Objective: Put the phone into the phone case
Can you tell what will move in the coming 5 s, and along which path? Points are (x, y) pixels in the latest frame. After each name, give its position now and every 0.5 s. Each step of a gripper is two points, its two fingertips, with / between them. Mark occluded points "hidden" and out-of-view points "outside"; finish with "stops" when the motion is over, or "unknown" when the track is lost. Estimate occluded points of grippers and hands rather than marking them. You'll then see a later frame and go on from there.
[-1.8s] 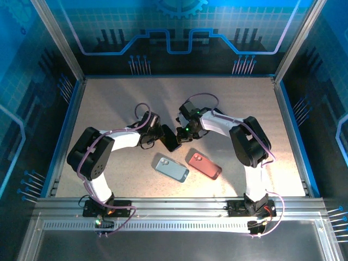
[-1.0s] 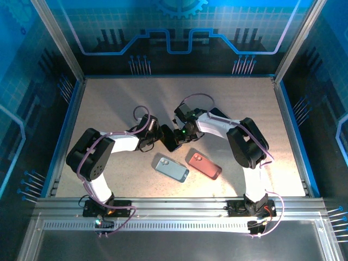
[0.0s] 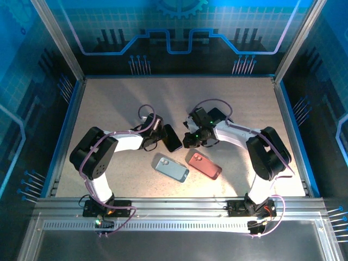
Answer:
robot's right gripper: (185, 146)/(185, 146) (183, 146)/(183, 146) (183, 147)/(183, 147) (183, 145)/(183, 145) (182, 143)/(183, 143) (182, 144)/(182, 144) (179, 147)/(179, 147) stops

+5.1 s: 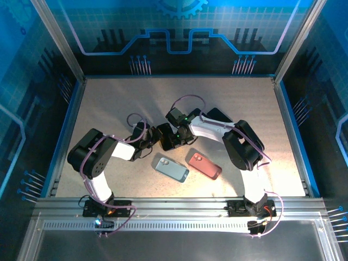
black phone: (167, 136) (166, 136) (167, 136) (170, 135) (170, 134) (168, 135) (168, 130) (169, 120) (169, 113) (166, 112) (163, 110)
robot's left gripper: (159, 135)/(159, 135) (159, 135)/(159, 135) (159, 134)/(160, 134) (165, 129)/(165, 129) (163, 130)/(163, 130) (156, 135)/(156, 135) (158, 134)/(158, 134) (161, 128)/(162, 128) (162, 124)/(162, 124) (154, 123)/(154, 123) (147, 127)/(147, 127)
robot's right gripper: (177, 148)/(178, 148) (177, 149)/(177, 149) (177, 148)/(177, 148) (178, 145)/(179, 145) (178, 152)/(179, 152) (172, 152)/(172, 152) (168, 149)/(168, 149) (170, 136)/(170, 136) (170, 128)/(170, 128) (168, 127)/(169, 127) (164, 125)/(164, 125)

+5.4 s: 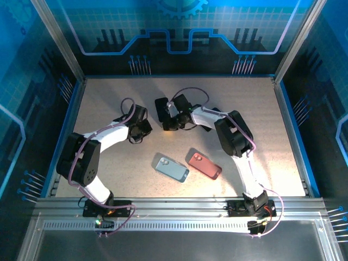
black phone: (203, 120) (203, 120) (203, 120) (203, 120) (203, 120) (203, 120) (199, 120) (195, 119) (194, 119) (194, 119) (194, 125)
black phone with purple edge: (221, 119) (221, 119) (221, 119) (221, 119) (220, 116) (219, 114) stops
robot's left gripper: (147, 132)/(147, 131) (165, 136)/(165, 136) (165, 132)/(165, 132) (162, 132)/(162, 132) (161, 129)/(161, 129) (160, 130)/(160, 129) (157, 132)/(157, 132) (154, 135)/(154, 134) (154, 134)/(154, 133) (153, 134)/(154, 133) (153, 135)/(160, 132)
robot's right gripper: (163, 129)/(164, 129) (185, 129)/(193, 128) (201, 130)/(211, 130) (206, 128)/(218, 130) (206, 123)/(218, 126) (203, 119)/(215, 122) (199, 122)/(211, 121) (190, 125)/(203, 123) (186, 121)/(200, 117) (188, 122)/(199, 118) (190, 128)/(199, 124)

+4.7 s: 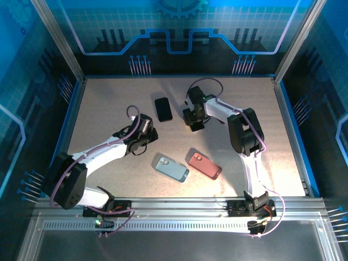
black phone: (194, 119) (193, 127) (189, 129) (189, 131) (188, 130) (187, 131) (181, 131) (182, 125) (185, 122) (189, 119) (193, 118)
robot's left gripper: (153, 134)/(154, 133) (158, 133)/(166, 130) (169, 129)/(177, 125) (173, 127)/(180, 124) (177, 124)/(181, 122) (181, 122)/(182, 122) (173, 121)/(174, 120) (173, 116)/(174, 115) (178, 109)/(179, 109) (180, 112)/(181, 111) (180, 111)/(181, 110)
robot's right gripper: (189, 122)/(198, 118) (188, 130)/(197, 126) (185, 132)/(194, 128) (183, 133)/(192, 130) (182, 132)/(191, 129) (182, 134)/(192, 131) (194, 135)/(195, 135) (196, 138)/(200, 140) (192, 132)/(195, 137) (192, 127)/(193, 131) (196, 125)/(197, 127)

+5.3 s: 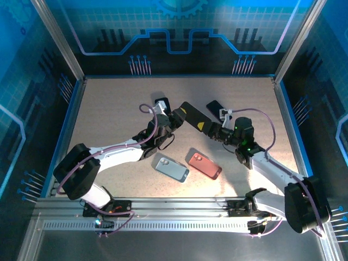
black phone: (196, 118) (197, 124) (200, 131) (213, 139) (215, 140) (216, 140) (213, 141) (207, 144) (201, 147) (198, 149) (197, 149)
red phone case: (205, 166) (205, 166) (205, 166) (205, 166) (205, 166) (202, 161) (198, 153) (197, 152) stops
robot's left gripper: (180, 113)/(183, 110) (178, 118)/(184, 115) (176, 124)/(179, 123) (189, 148)/(190, 148) (200, 157)/(200, 157) (198, 155)/(198, 155) (190, 144)/(190, 144) (184, 137)/(184, 137) (178, 142)/(178, 142) stops
robot's right gripper: (199, 125)/(201, 126) (202, 132)/(202, 132) (206, 138)/(206, 138) (217, 145)/(218, 145) (219, 147)/(220, 147) (221, 145)/(222, 146) (219, 147)/(220, 147) (212, 150)/(213, 151) (206, 153)/(207, 153) (204, 154)/(205, 154) (203, 154)/(204, 155)

